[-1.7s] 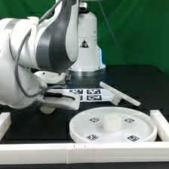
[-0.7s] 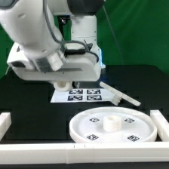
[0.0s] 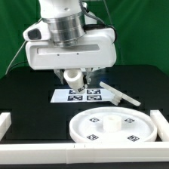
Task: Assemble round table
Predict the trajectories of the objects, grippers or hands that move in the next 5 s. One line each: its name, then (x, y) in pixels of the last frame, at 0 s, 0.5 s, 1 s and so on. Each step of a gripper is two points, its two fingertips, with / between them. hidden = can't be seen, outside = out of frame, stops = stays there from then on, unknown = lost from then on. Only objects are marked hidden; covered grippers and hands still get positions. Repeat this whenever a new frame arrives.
white cylindrical table leg: (76, 81) (90, 81) (104, 82) (111, 86) (112, 90) (114, 95) (114, 100) stops
gripper: (67, 84)/(83, 84) (69, 84)/(85, 84) (101, 81)/(119, 80) (103, 84)/(122, 83) (104, 90)/(122, 90) (107, 95)/(125, 95) (105, 98)/(124, 98) (104, 101)/(123, 101) (100, 101)/(128, 101) (104, 95)/(133, 94) (99, 97)/(128, 95)

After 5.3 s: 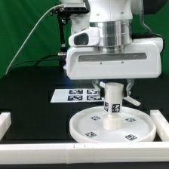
gripper: (102, 97)/(126, 96) (106, 96)/(123, 98) (111, 96)/(120, 101) (110, 96)/(122, 102) (102, 95)/(127, 96) (101, 99)/(130, 96) (104, 100)/(124, 98) (104, 100)/(122, 101) (111, 100)/(121, 103) (105, 98)/(127, 102) (103, 99)/(132, 100)

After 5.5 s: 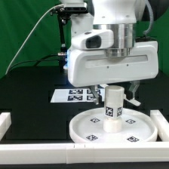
gripper: (99, 102)/(126, 99) (105, 102)/(127, 100) (105, 102)/(124, 102) (105, 102)/(121, 104) (110, 101)/(118, 105) (115, 100)/(116, 105) (105, 95)/(124, 100) (101, 97)/(128, 98) (98, 99)/(127, 96) (99, 101)/(123, 95) (103, 100)/(118, 97)

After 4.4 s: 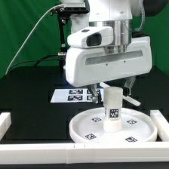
gripper: (100, 101)/(124, 95) (102, 100)/(119, 96) (103, 100)/(120, 98) (104, 99)/(121, 101) (105, 99)/(116, 102) (102, 97)/(122, 102) (99, 99)/(128, 99) (99, 101)/(126, 97) (99, 102)/(122, 97) (103, 101)/(119, 99) (103, 101)/(121, 101)

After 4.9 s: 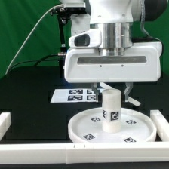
gripper: (102, 101)/(120, 100) (105, 100)/(121, 102) (109, 99)/(117, 102) (107, 98)/(119, 104) (102, 98)/(128, 100) (103, 101)/(132, 98) (100, 102)/(127, 98) (103, 101)/(121, 99) (104, 101)/(122, 101) (105, 100)/(120, 103) (108, 99)/(116, 103)

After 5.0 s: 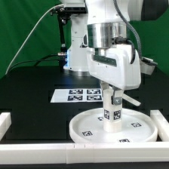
gripper: (108, 99)/(116, 103) (111, 99)/(113, 104) (119, 99)/(109, 104) (119, 100)/(109, 104) (124, 80)/(112, 87) (125, 78)/(114, 85) (125, 78)/(114, 85) (132, 68)/(132, 76) (127, 70)/(138, 76) (124, 76)/(147, 81) (120, 81)/(146, 83)

